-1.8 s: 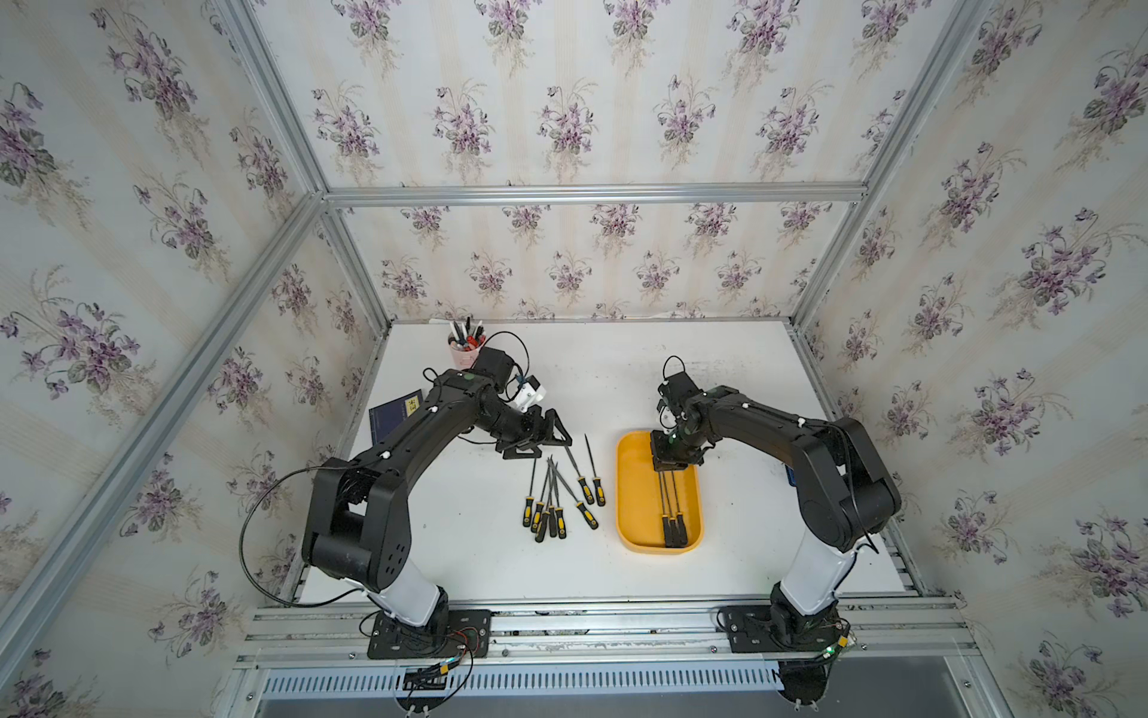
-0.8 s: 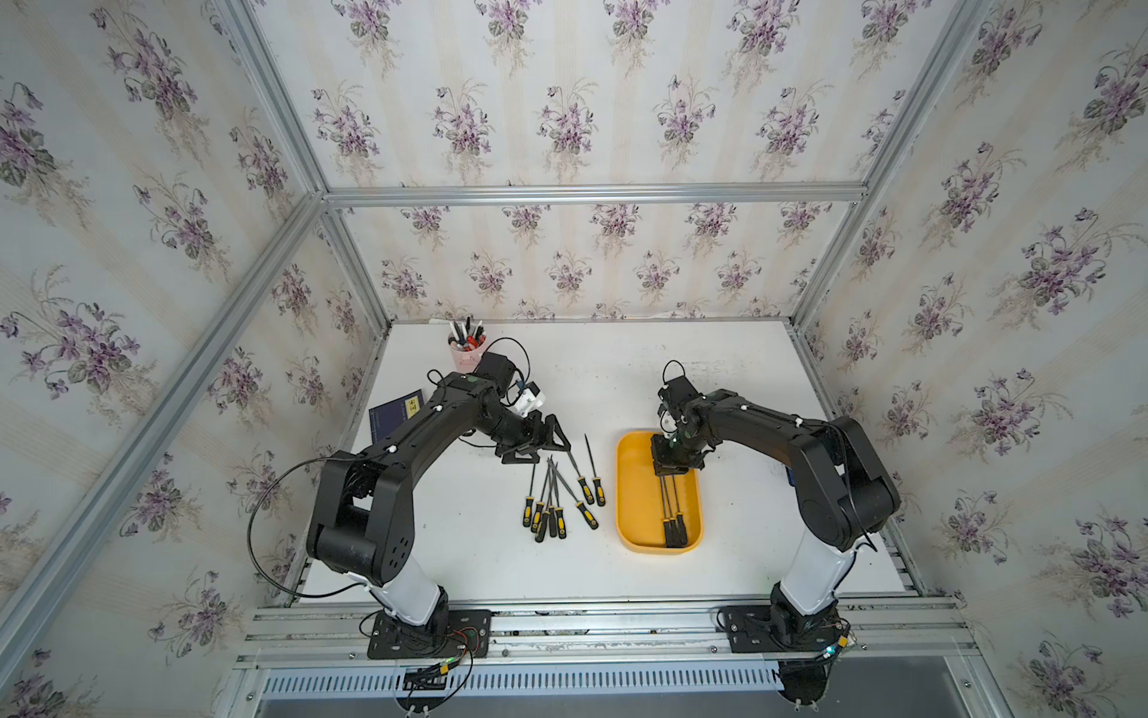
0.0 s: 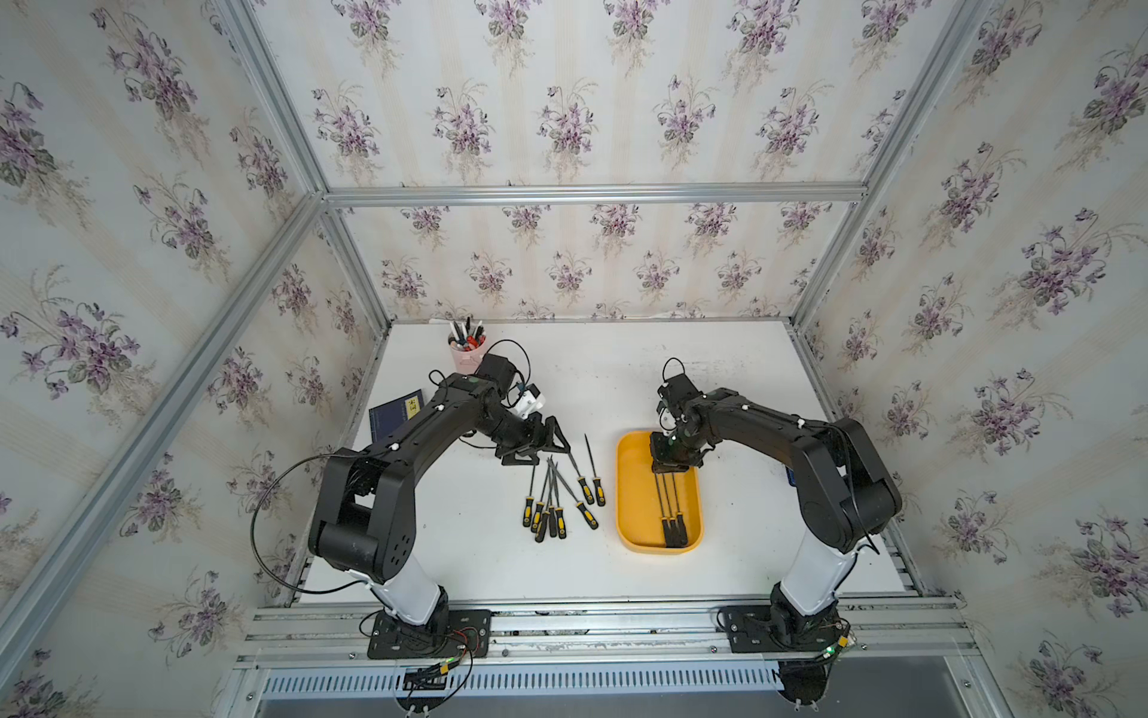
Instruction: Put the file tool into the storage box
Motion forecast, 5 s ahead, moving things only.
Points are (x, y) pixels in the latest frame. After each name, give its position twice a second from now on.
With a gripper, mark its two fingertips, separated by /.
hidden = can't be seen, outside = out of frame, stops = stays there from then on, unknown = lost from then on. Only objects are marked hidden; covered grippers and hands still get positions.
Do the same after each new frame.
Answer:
file with black and yellow handle: (529, 495) (529, 495) (529, 495) (529, 495) (529, 495) (525, 495) (521, 488) (537, 449) (576, 439) (580, 446) (583, 453)
robot's left gripper: (540, 461)/(569, 451) (539, 460)/(569, 450) (510, 464)/(541, 458) (505, 498)/(532, 497) (509, 504)/(533, 503) (511, 512)/(528, 511) (515, 509)/(521, 509) (535, 464)/(541, 464) (581, 467)/(585, 466) (587, 474)/(591, 473) (586, 479)/(590, 478)
robot's right gripper: (653, 470)/(659, 470) (651, 452)/(658, 453) (644, 428)/(652, 430) (643, 429)/(650, 430) (642, 431)/(649, 432) (643, 435)/(649, 435) (643, 436)/(649, 437) (635, 413)/(640, 414) (621, 386)/(626, 388) (587, 407)/(594, 409) (585, 402)/(592, 404)

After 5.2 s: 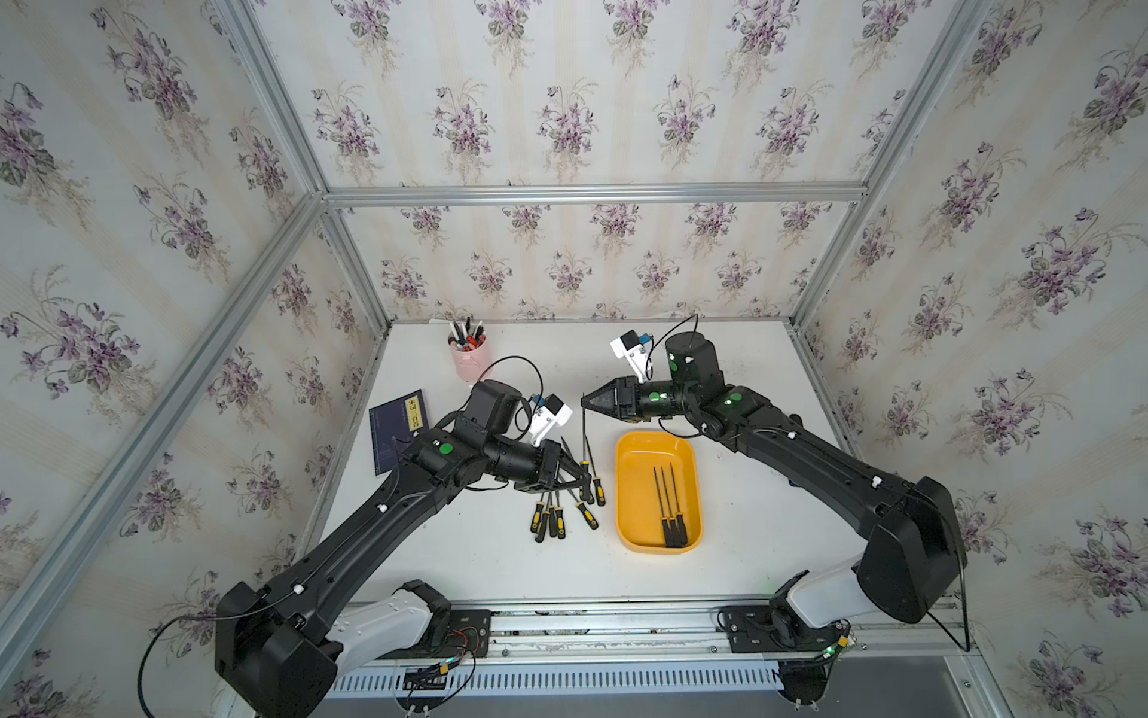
file with black and yellow handle: (585, 456) (585, 456) (588, 458) (624, 473) (655, 496) (658, 509) stops
robot's left gripper: (586, 481)/(590, 480) (586, 483)/(590, 482) (581, 483)/(593, 480) (555, 473)/(579, 465) (543, 483)/(569, 474) (538, 488)/(566, 479) (537, 491)/(565, 482) (537, 493)/(564, 483) (537, 492)/(564, 483) (536, 485)/(565, 476) (523, 484)/(550, 479)
robot's right gripper: (582, 403)/(588, 405) (579, 406)/(581, 406) (583, 406)/(584, 406) (627, 418)/(628, 418) (651, 447)/(653, 447) (654, 467)/(655, 467) (651, 471)/(653, 471) (651, 474)/(653, 474) (648, 471)/(656, 472) (646, 451)/(654, 452) (645, 437)/(653, 438)

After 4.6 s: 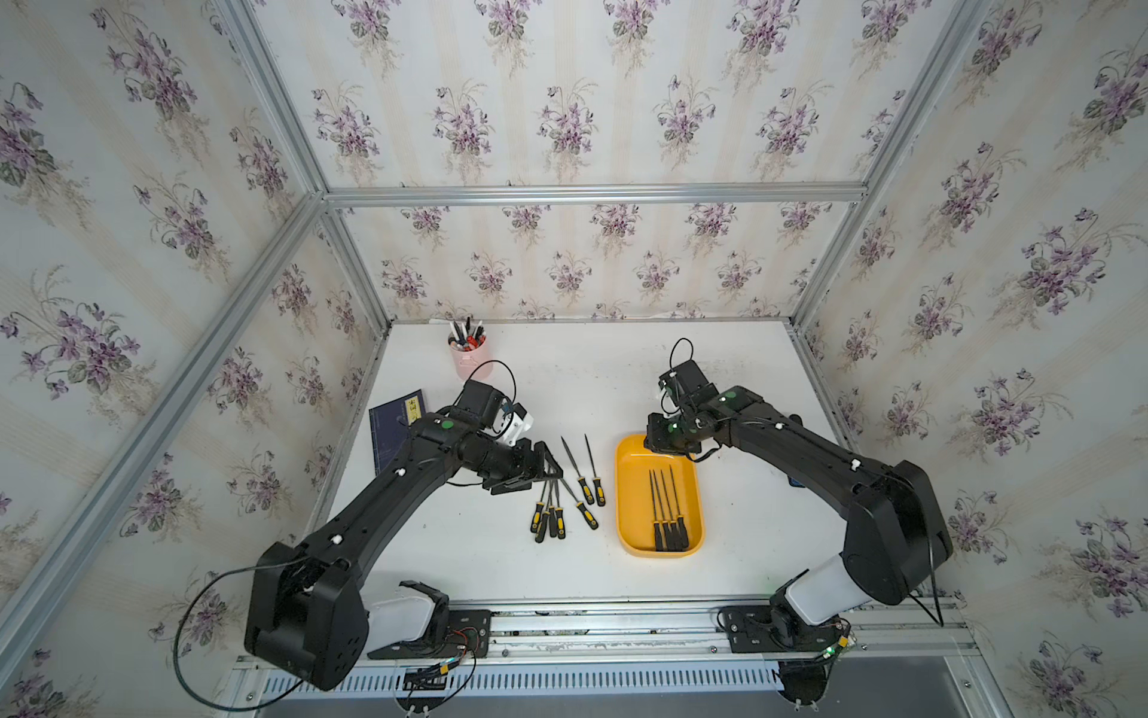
file with black and yellow handle: (542, 501) (542, 501) (542, 501) (535, 499) (555, 479) (576, 459) (589, 454) (596, 460) (622, 473) (650, 494) (651, 509)
robot's left gripper: (532, 484)/(561, 474) (523, 489)/(549, 485) (519, 515)/(540, 515) (522, 518)/(541, 518) (520, 516)/(523, 517) (567, 481)/(572, 482) (591, 479)/(595, 479) (594, 479)/(598, 479) (569, 473)/(599, 467) (551, 475)/(587, 468) (546, 478)/(583, 471)
robot's right gripper: (645, 444)/(654, 445) (646, 439)/(654, 440) (649, 445)/(656, 446) (649, 451)/(657, 452) (648, 451)/(656, 453) (610, 411)/(620, 415) (598, 403)/(605, 408) (594, 409)/(595, 409) (613, 407)/(615, 408) (649, 456)/(651, 456) (645, 467)/(646, 467)

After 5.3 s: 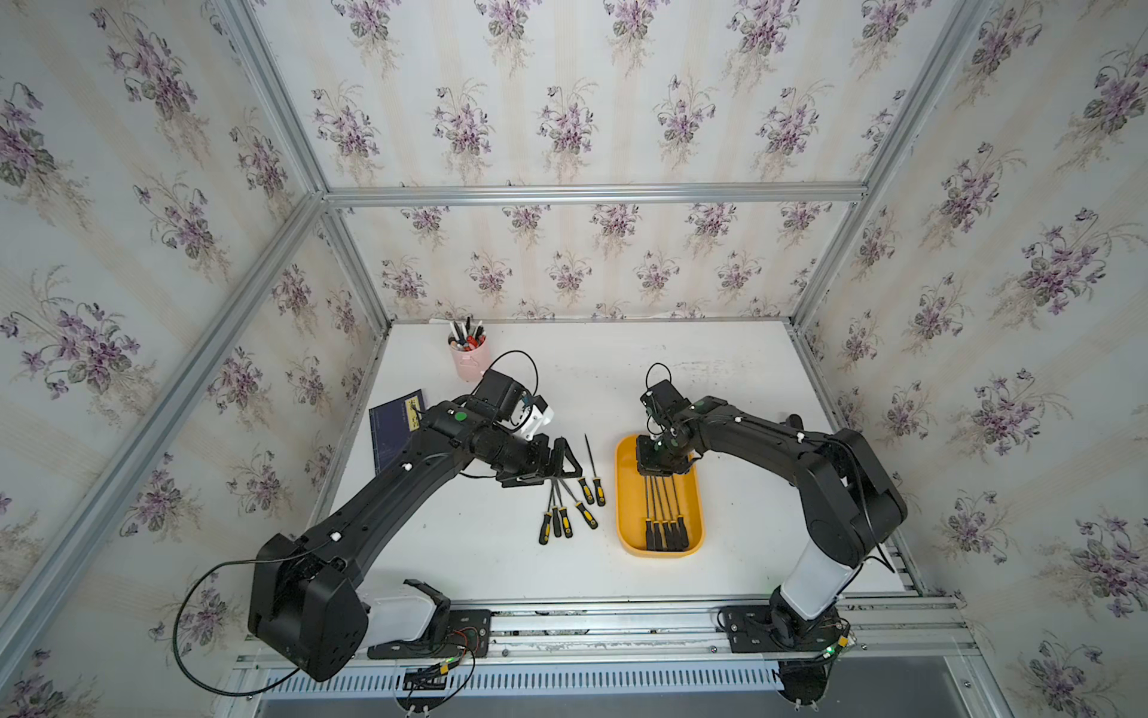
file with black and yellow handle: (549, 510) (549, 510) (549, 510) (549, 510) (549, 510) (547, 510) (537, 508) (552, 495) (574, 478) (588, 468) (593, 468)
robot's left gripper: (544, 480)/(580, 473) (541, 484)/(577, 477) (538, 486)/(574, 479) (528, 503)/(558, 495) (515, 530)/(545, 529) (521, 525)/(550, 526) (523, 532)/(542, 534) (525, 530)/(532, 531) (558, 498)/(565, 499) (589, 500)/(595, 501) (593, 498)/(598, 498)
robot's right gripper: (641, 472)/(643, 472) (641, 475)/(643, 475) (638, 467)/(647, 468) (634, 433)/(645, 434) (636, 439)/(647, 440) (638, 443)/(648, 444) (638, 444)/(648, 446) (639, 446)/(648, 447) (630, 432)/(639, 434) (604, 410)/(611, 414) (597, 416)/(603, 420)

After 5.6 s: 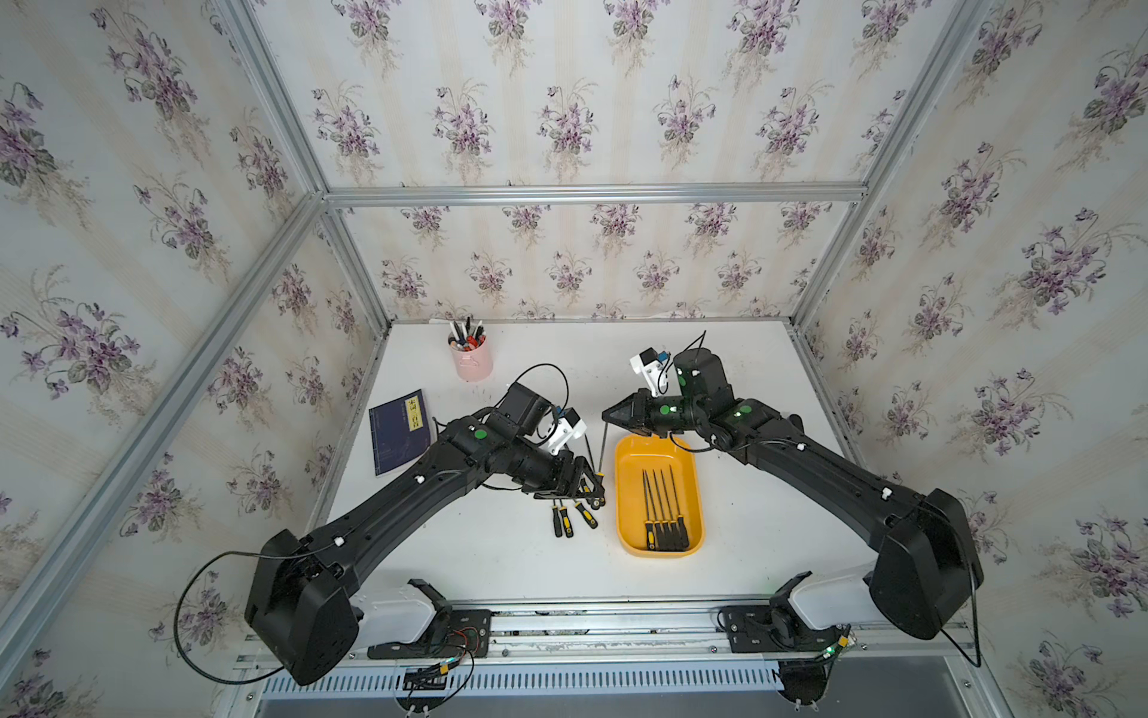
file with black and yellow handle: (599, 468) (630, 484) (643, 504) (640, 513) stops
robot's left gripper: (579, 494)/(603, 493) (548, 488)/(583, 482) (544, 491)/(579, 486) (540, 495)/(577, 489) (540, 495)/(575, 489) (537, 500)/(573, 493) (536, 500)/(573, 494) (527, 513)/(558, 505) (530, 525)/(555, 520) (543, 522)/(565, 519) (545, 525)/(561, 522)
robot's right gripper: (603, 416)/(604, 416) (633, 433)/(635, 434) (640, 459)/(642, 460) (635, 469)/(636, 469) (635, 475)/(637, 475) (635, 476)/(636, 476) (633, 470)/(640, 470) (630, 434)/(638, 435) (631, 436)/(639, 437) stops

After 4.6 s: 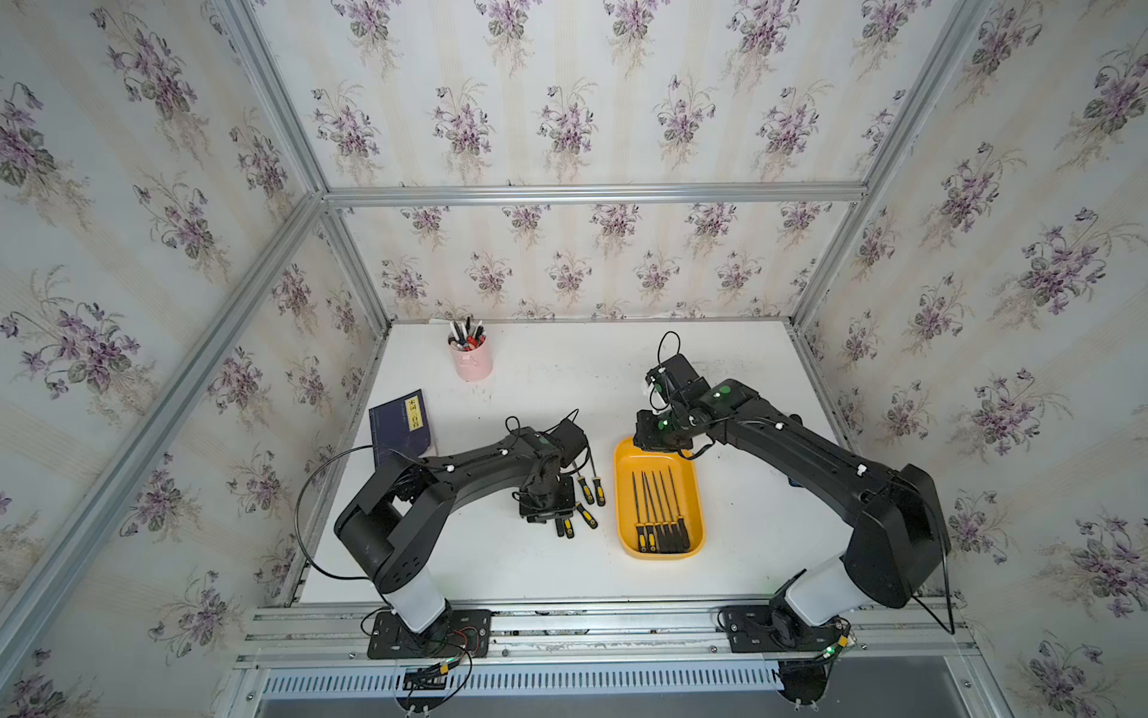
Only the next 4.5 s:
file with black and yellow handle: (556, 504) (551, 506) (545, 507) (541, 507) (538, 504) (574, 488) (601, 476) stops
robot's left gripper: (545, 522)/(565, 519) (541, 527)/(560, 525) (521, 535)/(547, 531) (528, 534)/(553, 530) (531, 525)/(536, 525) (550, 511)/(555, 511) (602, 505)/(606, 505) (600, 508)/(605, 508) (602, 507)/(606, 507) (592, 503)/(605, 503)
robot's right gripper: (635, 442)/(642, 442) (635, 444)/(643, 444) (635, 444)/(643, 444) (638, 449)/(645, 449) (639, 449)/(646, 449) (631, 441)/(639, 442) (608, 424)/(615, 427) (637, 421)/(643, 426) (607, 432)/(613, 436) (608, 430)/(610, 430)

